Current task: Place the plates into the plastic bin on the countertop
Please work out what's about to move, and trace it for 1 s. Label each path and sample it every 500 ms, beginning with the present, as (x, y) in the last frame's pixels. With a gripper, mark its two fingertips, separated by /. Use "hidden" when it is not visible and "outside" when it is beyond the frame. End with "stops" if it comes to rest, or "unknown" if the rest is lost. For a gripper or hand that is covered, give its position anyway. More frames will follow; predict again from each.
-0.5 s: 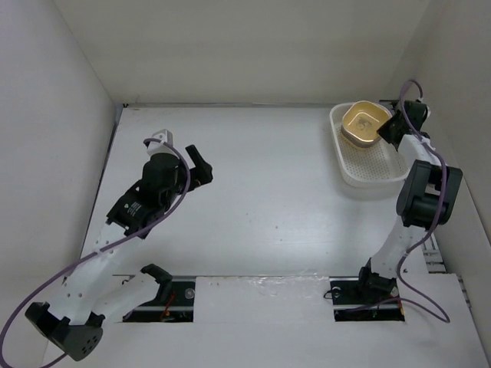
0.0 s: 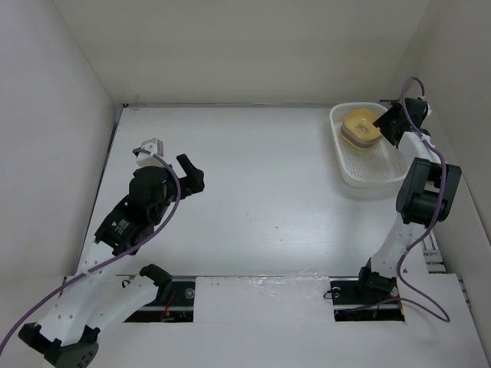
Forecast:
robot's left gripper: (173, 179)/(202, 172) (169, 180)/(198, 171) (138, 174)/(167, 156)
robot's right gripper: (376, 123)/(385, 134) (356, 101)/(377, 114) (337, 159)/(366, 160)

